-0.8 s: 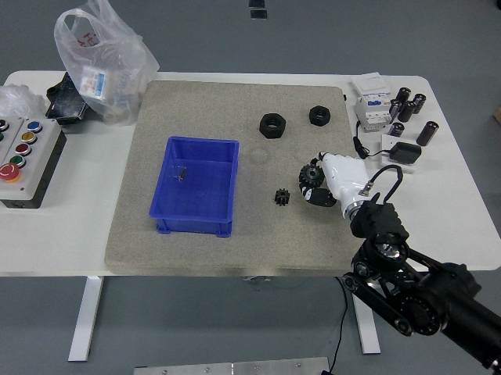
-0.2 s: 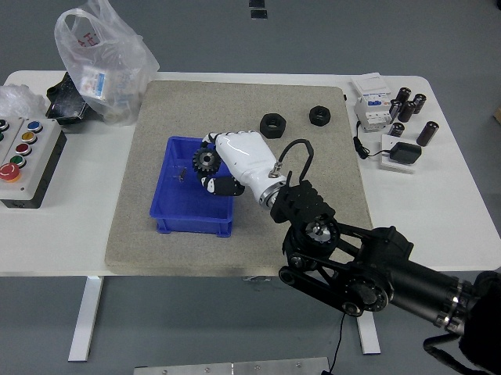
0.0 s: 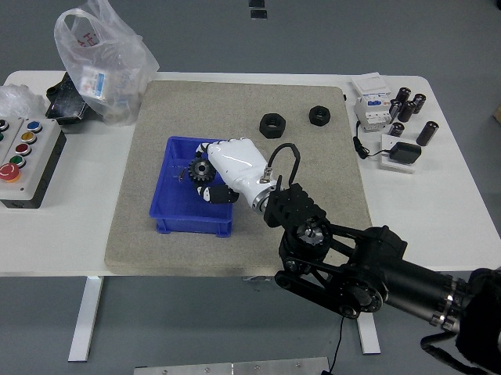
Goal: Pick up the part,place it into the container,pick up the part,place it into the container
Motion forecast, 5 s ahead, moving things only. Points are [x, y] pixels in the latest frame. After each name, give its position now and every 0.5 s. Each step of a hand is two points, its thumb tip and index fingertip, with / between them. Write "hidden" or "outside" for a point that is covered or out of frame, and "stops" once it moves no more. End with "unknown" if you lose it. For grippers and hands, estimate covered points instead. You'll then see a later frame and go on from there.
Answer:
large black gear: [201, 171] [172, 188] stops
small black gear: hidden hidden hidden [282, 197] [279, 192] [248, 181] [200, 191] [209, 166] stops
white and black robot hand: [199, 187]/[197, 156] [214, 170]/[217, 114] [242, 192]/[250, 145] [266, 209]/[278, 175] [272, 201]/[279, 183] [244, 190]/[246, 172] [200, 191]/[193, 153] [222, 173]/[227, 123] [322, 157]/[343, 124] [342, 148]/[365, 120] [359, 139]/[383, 115]

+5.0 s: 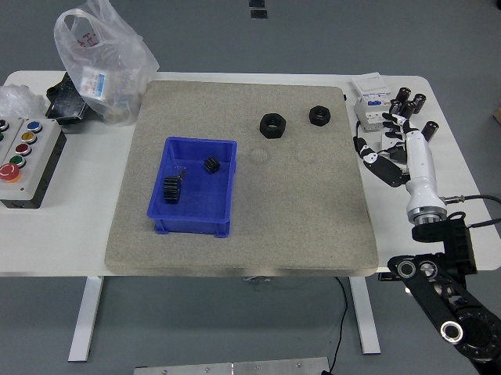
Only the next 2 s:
white and black robot hand: [359, 139]/[383, 115] [361, 138]/[382, 116] [361, 139]/[379, 119] [356, 143]/[372, 125] [353, 146]/[367, 128]

